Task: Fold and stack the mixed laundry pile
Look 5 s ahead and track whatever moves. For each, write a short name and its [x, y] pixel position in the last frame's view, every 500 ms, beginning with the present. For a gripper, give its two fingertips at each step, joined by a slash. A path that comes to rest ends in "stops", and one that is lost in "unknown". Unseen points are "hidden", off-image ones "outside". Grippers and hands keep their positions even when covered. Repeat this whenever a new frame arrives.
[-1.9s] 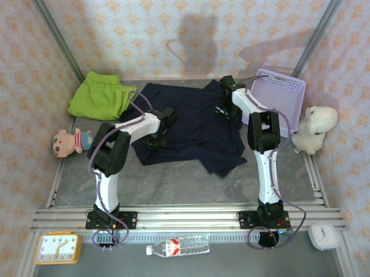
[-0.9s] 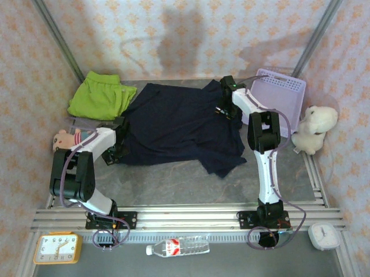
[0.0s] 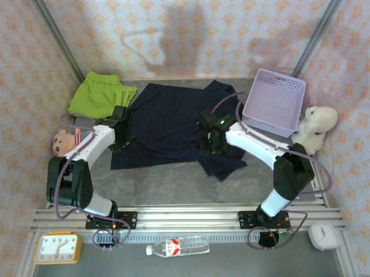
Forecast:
navy blue t-shirt: [183, 128] [183, 128] [182, 129] [183, 131] [184, 134] [185, 134] [188, 131] [188, 122] stops
robot's left gripper: [118, 149]/[129, 140] [124, 154]/[134, 145] [123, 156]/[133, 147] [122, 156]/[133, 147] [123, 153]/[134, 144] [136, 122]/[147, 115] [145, 118]/[153, 113] [140, 109]/[150, 102] [135, 112]/[151, 102] [127, 146]/[145, 136] [115, 153]/[130, 142]
robot's right gripper: [207, 151]/[218, 151] [202, 173]/[210, 172] [209, 172]/[209, 172] [189, 186]/[193, 187] [196, 141]/[202, 143] [212, 123]/[225, 128] [215, 107]/[227, 114] [213, 94]/[224, 104] [215, 105]/[230, 113] [221, 160]/[236, 165] [229, 175]/[235, 177]

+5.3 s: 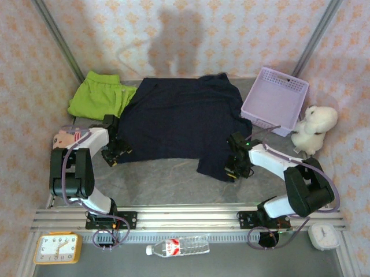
navy blue t-shirt: [188, 123] [188, 123] [187, 122] [185, 122] [187, 111] [187, 110] [187, 110] [186, 116] [185, 123] [183, 137] [183, 137]
robot's left gripper: [115, 162]/[127, 153] [117, 160]/[124, 154] [122, 156]/[122, 156] [119, 149]/[119, 149] [117, 125]/[117, 125] [119, 121]/[130, 111] [140, 130]/[146, 126] [132, 134]/[139, 132] [130, 153]/[138, 150] [124, 170]/[136, 164] [131, 152]/[142, 144]
robot's right gripper: [232, 174]/[232, 174] [231, 173]/[231, 173] [234, 167]/[234, 167] [234, 154]/[234, 154] [233, 114]/[233, 114] [226, 98]/[234, 103] [222, 125]/[227, 128] [228, 135]/[234, 137] [231, 148]/[238, 151] [231, 162]/[240, 166] [207, 155]/[218, 160]

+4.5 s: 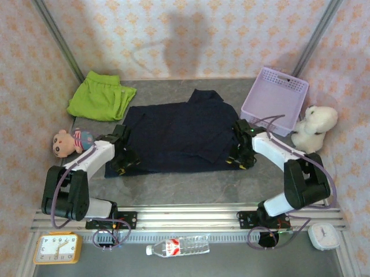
navy blue t-shirt: [183, 137] [183, 137] [183, 137] [183, 137] [183, 137] [183, 137] [183, 137] [183, 137] [183, 137] [183, 137] [185, 146]
robot's left gripper: [124, 170]/[136, 163] [131, 152]/[142, 144] [131, 156]/[142, 147] [130, 155]/[141, 147] [135, 154]/[146, 146] [188, 130]/[196, 129] [191, 134]/[200, 133] [191, 135]/[191, 135] [176, 135]/[189, 134] [139, 152]/[153, 150] [136, 167]/[149, 163]
robot's right gripper: [231, 162]/[240, 166] [207, 155]/[218, 160] [210, 156]/[210, 156] [195, 120]/[203, 122] [218, 140]/[228, 142] [231, 140]/[240, 144] [236, 150]/[244, 155] [235, 150]/[244, 155] [235, 149]/[243, 154] [220, 144]/[230, 148] [227, 158]/[239, 163]

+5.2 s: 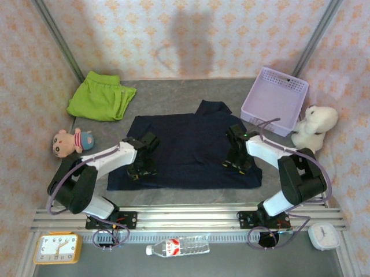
navy blue t-shirt: [187, 152] [187, 152] [187, 152] [187, 152] [186, 152] [186, 152] [184, 151] [181, 152] [183, 160] stops
robot's left gripper: [138, 176]/[152, 173] [138, 135]/[152, 130] [144, 123]/[154, 120] [144, 124]/[144, 124] [125, 118]/[125, 118] [121, 111]/[121, 111] [117, 112]/[117, 112] [106, 112]/[106, 112] [95, 133]/[109, 133] [123, 132]/[136, 129] [130, 144]/[142, 141]
robot's right gripper: [228, 165]/[240, 171] [219, 124]/[231, 130] [223, 113]/[234, 119] [225, 113]/[236, 119] [222, 102]/[232, 108] [218, 105]/[224, 110] [221, 106]/[221, 106] [230, 104]/[230, 104] [235, 144]/[245, 150] [216, 136]/[225, 140] [222, 142]/[222, 142]

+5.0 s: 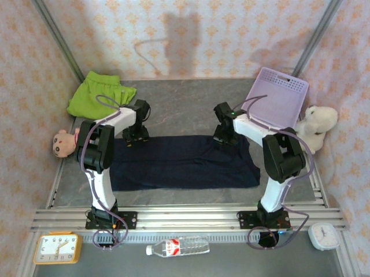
robot's left gripper: [130, 144]/[142, 141] [130, 144]/[142, 140] [130, 144]/[142, 141] [130, 144]/[142, 141] [130, 144]/[142, 141] [132, 140]/[145, 135] [136, 152]/[149, 147] [135, 156]/[148, 151] [135, 156]/[148, 151] [135, 159]/[148, 154] [135, 159]/[148, 154]
robot's right gripper: [223, 142]/[223, 142] [236, 159]/[241, 161] [236, 151]/[245, 157] [241, 138]/[242, 139] [245, 131]/[250, 134] [217, 155]/[226, 156] [206, 174]/[215, 173] [207, 173]/[214, 171] [211, 171]/[211, 171] [205, 173]/[205, 173] [187, 172]/[192, 172]

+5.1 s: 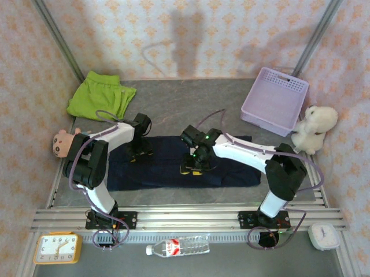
robot's left gripper: [135, 159]/[148, 154] [133, 155]/[147, 152] [133, 154]/[146, 152] [133, 155]/[146, 152] [132, 154]/[146, 152] [133, 150]/[147, 147] [142, 149]/[155, 145] [142, 156]/[155, 152] stops
robot's right gripper: [185, 172]/[194, 173] [227, 144]/[237, 147] [239, 139]/[247, 143] [245, 144]/[246, 145] [246, 132]/[252, 137] [235, 139]/[243, 144] [222, 174]/[231, 177] [220, 175]/[225, 177] [223, 175]/[223, 176] [230, 173]/[230, 173] [228, 167]/[237, 169]

